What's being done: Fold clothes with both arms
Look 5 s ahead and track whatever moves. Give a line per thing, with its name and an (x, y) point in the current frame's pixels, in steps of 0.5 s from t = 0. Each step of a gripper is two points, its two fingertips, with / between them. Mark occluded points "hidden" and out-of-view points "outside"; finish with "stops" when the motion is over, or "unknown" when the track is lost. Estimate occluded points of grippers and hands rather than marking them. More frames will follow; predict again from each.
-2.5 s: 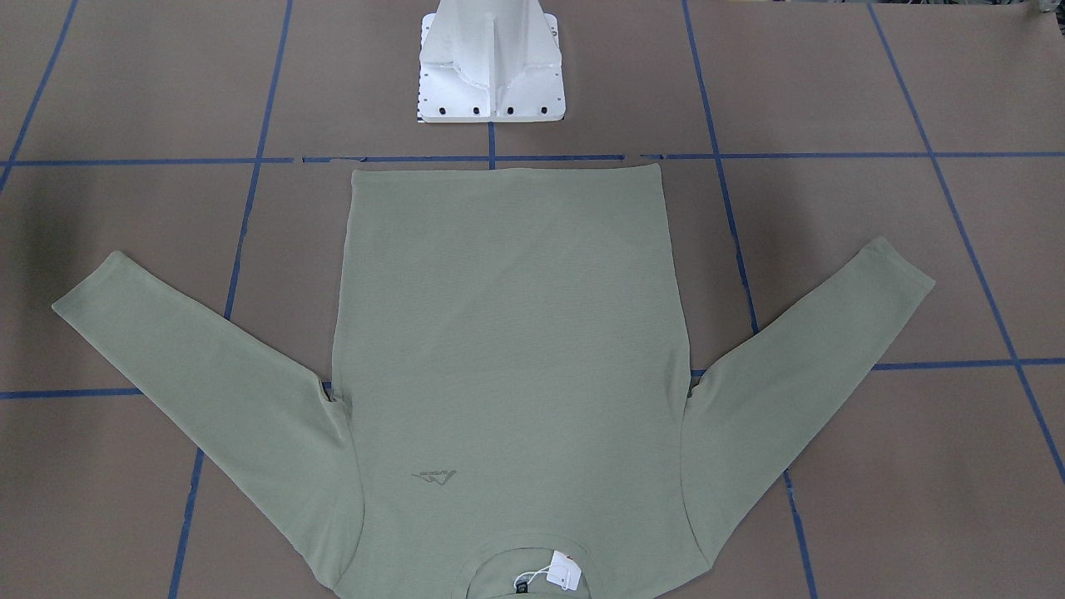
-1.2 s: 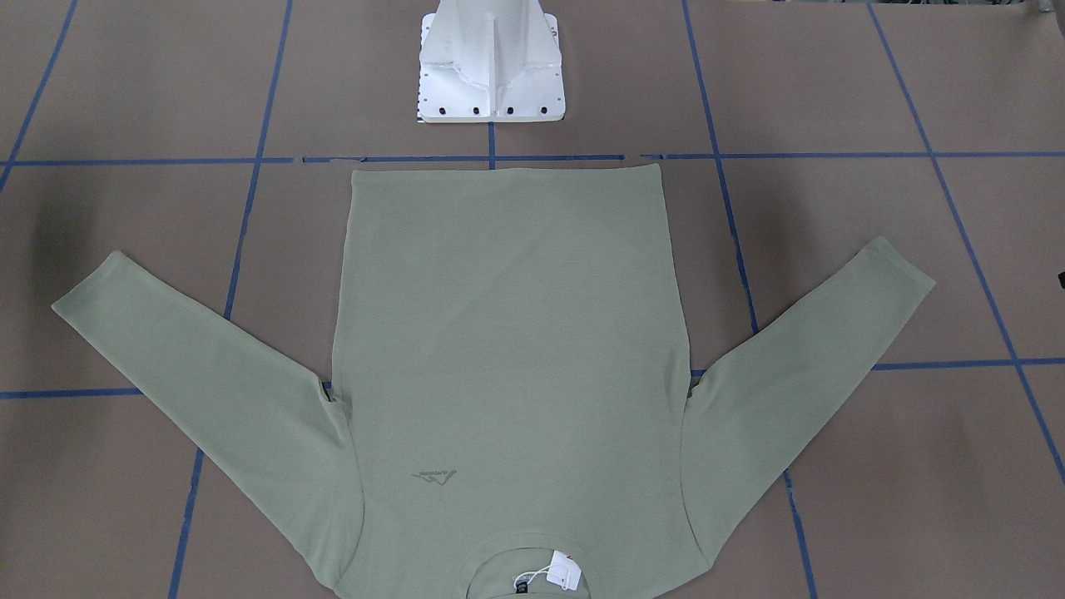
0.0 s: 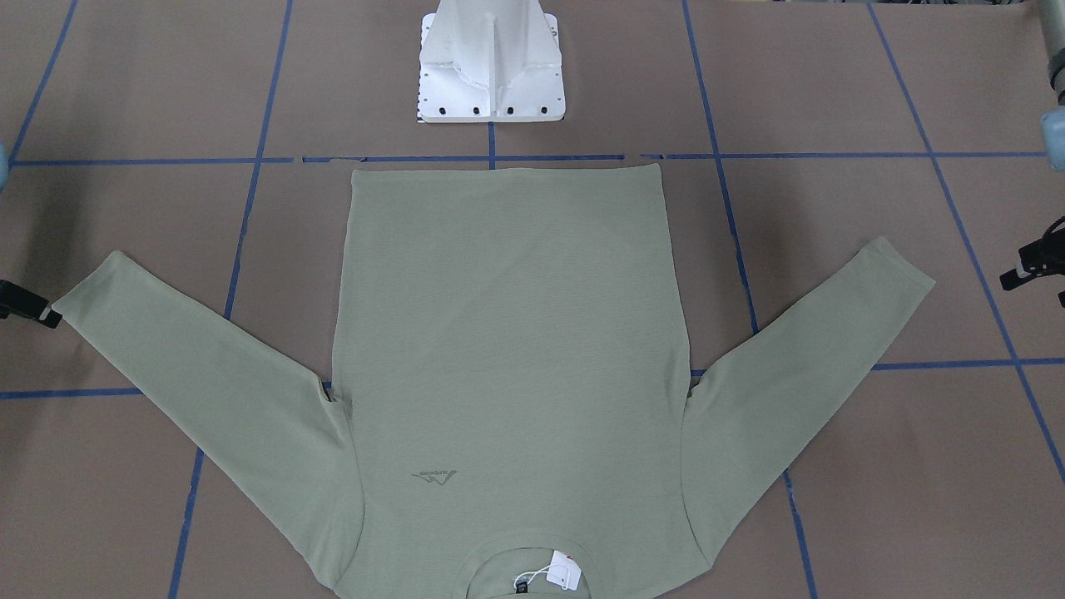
green long-sleeved shirt: (508, 396) (508, 396) (508, 396) (508, 396) (509, 396) (524, 397) (541, 398) (556, 399) stops
robot's right gripper: (57, 322)/(11, 313) (72, 322)/(33, 312) (75, 318)/(46, 310) (67, 310)/(66, 310) (81, 299)/(80, 298) (169, 319)/(169, 319) (327, 364)/(325, 364) (522, 409)/(520, 408) (652, 380)/(650, 379) (684, 366)/(683, 366) (715, 377)/(678, 370)

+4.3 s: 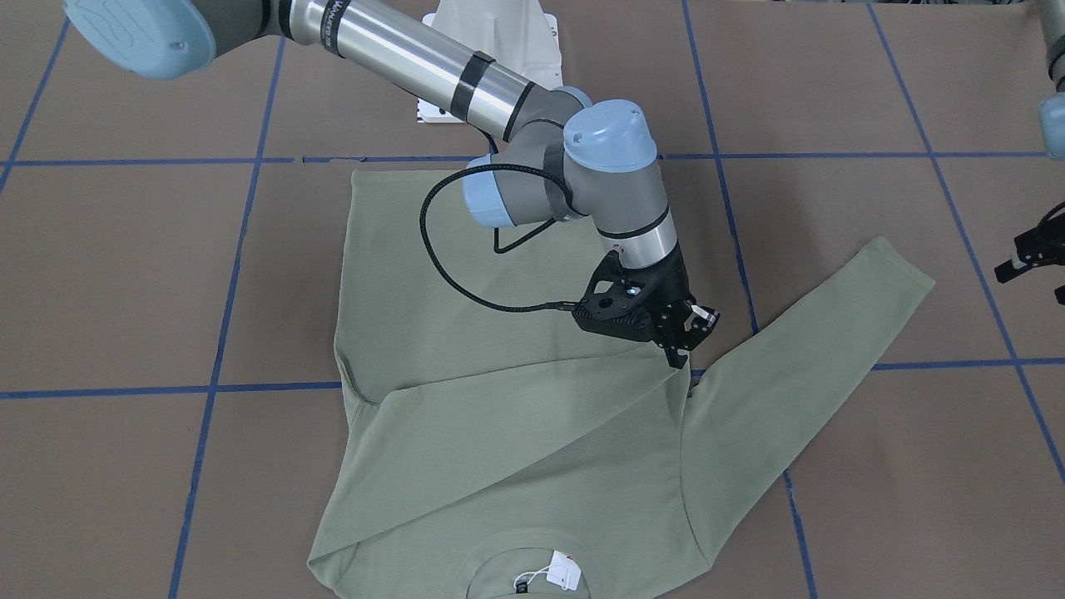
robot's left gripper: (1055, 299)/(999, 278) (1055, 299)/(999, 278) (1010, 296)/(957, 275) (981, 292)/(934, 282) (952, 286)/(911, 282) (948, 285)/(908, 282) (944, 286)/(910, 283) (941, 285)/(911, 283) (938, 284)/(913, 282) (937, 280)/(914, 279) (921, 279)/(920, 279)
robot's right gripper: (679, 365)/(677, 365) (695, 376)/(680, 373) (734, 376)/(670, 365) (626, 384)/(562, 370) (510, 394)/(452, 380) (486, 390)/(428, 378) stops

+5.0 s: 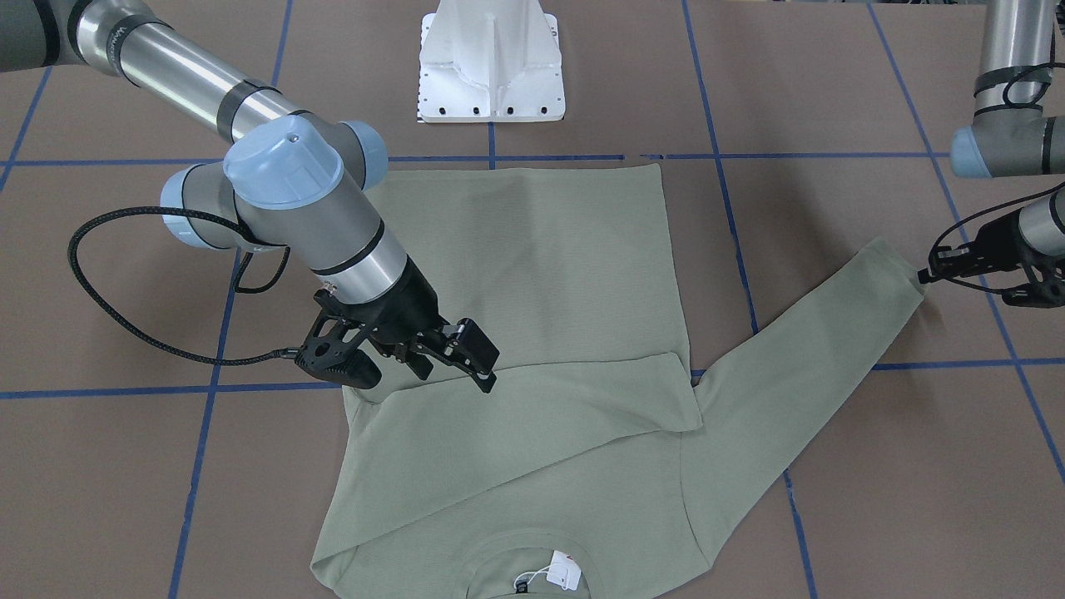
green long-sleeved shirt: (559, 396) (547, 396) (535, 396) (523, 396) (520, 395) stops
robot's left gripper: (922, 279)/(921, 279) (889, 266)/(888, 266) (802, 272)/(801, 271) (580, 310)/(579, 310) (370, 375)/(368, 375) (340, 383)/(335, 383) (379, 330)/(326, 324) (510, 254)/(470, 242) (625, 220)/(589, 207) (652, 211)/(617, 201) (658, 214)/(622, 204)
robot's right gripper: (489, 386)/(430, 375) (445, 391)/(389, 379) (292, 400)/(239, 390) (128, 378)/(76, 372) (69, 362)/(20, 358) (64, 365)/(14, 360) (92, 356)/(42, 353) (257, 298)/(210, 293) (368, 199)/(322, 187) (374, 166)/(335, 151) (375, 166)/(338, 152)

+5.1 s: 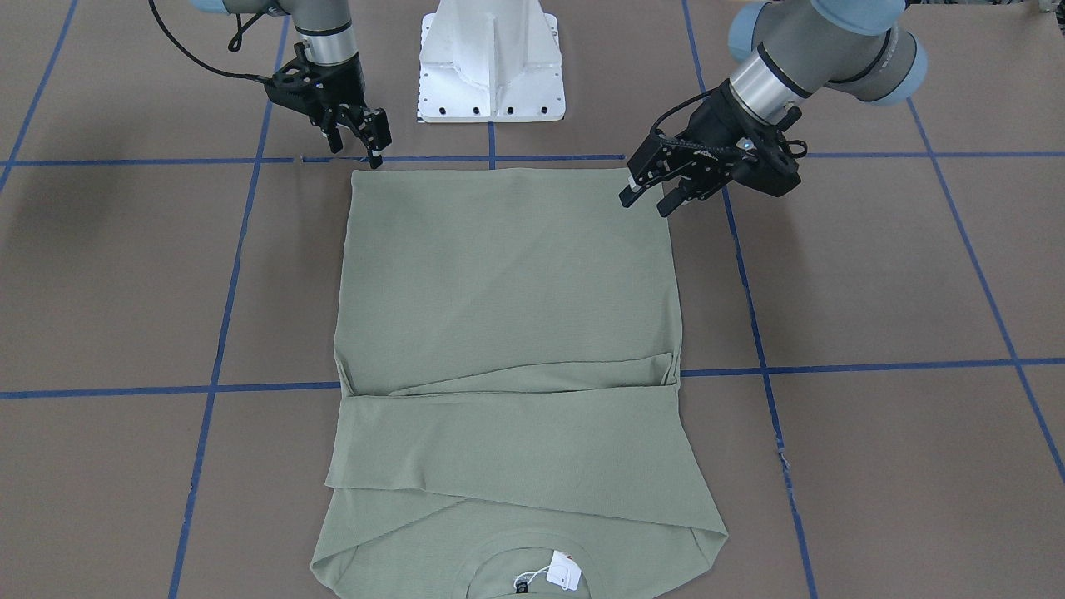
robot's left gripper: (657, 214)/(622, 204) (657, 214)/(622, 204) (658, 214)/(622, 203) (658, 211)/(622, 200) (660, 208)/(627, 204) (662, 192)/(632, 198) (663, 183)/(634, 191) (666, 181)/(637, 190) (664, 174)/(636, 183) (660, 170)/(637, 178) (647, 166)/(645, 167)
robot's right gripper: (375, 167)/(339, 153) (375, 179)/(339, 164) (372, 181)/(348, 171) (362, 178)/(361, 177) (365, 172)/(364, 171) stops

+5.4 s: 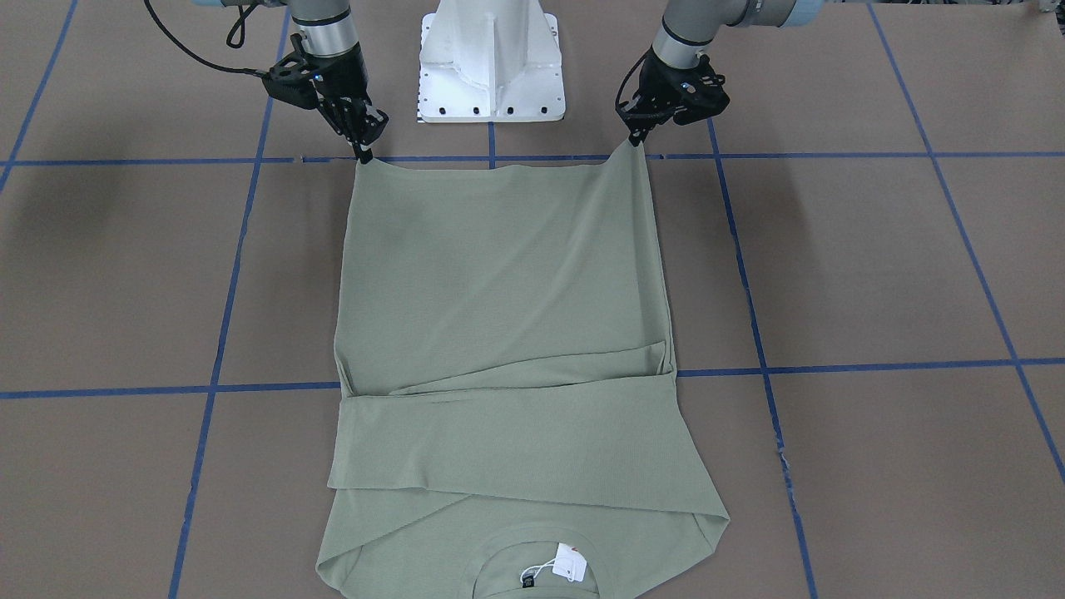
green long-sleeved shirt: (513, 388) (510, 381) (507, 375) (504, 368) (507, 408) (512, 428) (514, 438) stops
robot's left gripper: (634, 144)/(633, 144) (614, 119)/(613, 119) (606, 108)/(605, 109) (601, 129)/(600, 129) (634, 247)/(633, 247) (690, 355)/(688, 355) (723, 442)/(721, 442) (726, 481)/(724, 481) (722, 484)/(720, 484) (727, 478)/(706, 482) (734, 475)/(708, 481)
robot's right gripper: (365, 162)/(364, 161) (341, 133)/(340, 133) (339, 115)/(338, 114) (340, 151)/(339, 151) (351, 269)/(350, 269) (326, 393)/(324, 392) (328, 462)/(327, 461) (314, 488)/(312, 487) (312, 491)/(311, 490) (343, 494)/(317, 480) (346, 428)/(305, 407)

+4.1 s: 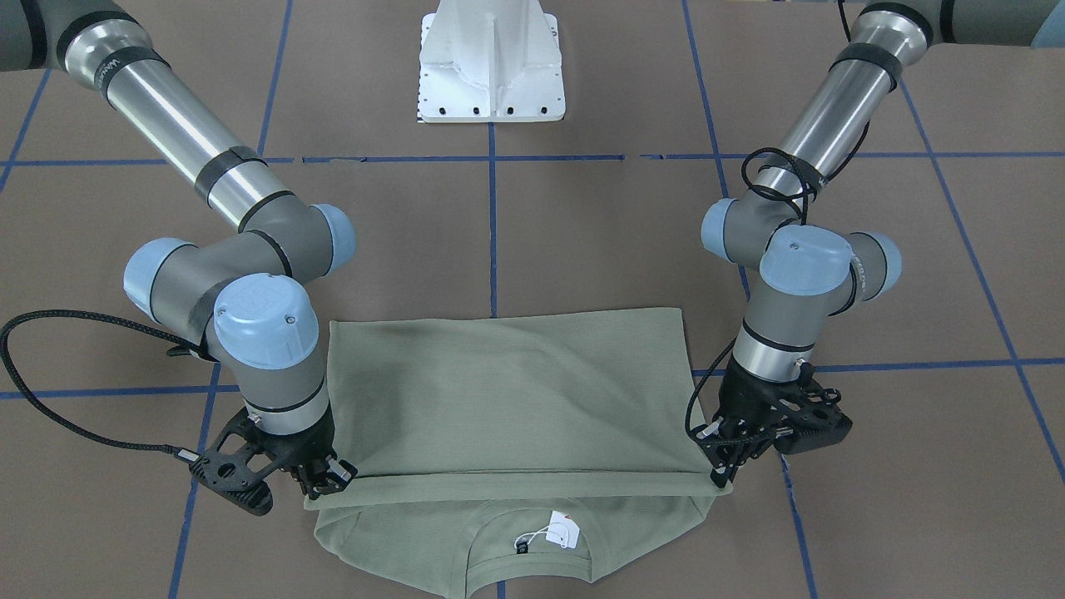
robot's left gripper: (720, 483)/(718, 484) (729, 477)/(705, 482) (739, 475)/(713, 480) (745, 472)/(719, 477) (743, 471)/(716, 476) (737, 470)/(710, 473) (732, 466)/(705, 470) (726, 459)/(699, 461) (734, 449)/(708, 452) stops
robot's right gripper: (316, 492)/(314, 491) (350, 486)/(315, 468) (345, 405)/(305, 383) (354, 356)/(315, 335) (355, 343)/(319, 324) (343, 332)/(329, 325) (327, 309)/(327, 309) (328, 288)/(328, 288) (338, 311)/(326, 305) (351, 338)/(313, 318) (353, 342)/(315, 322)

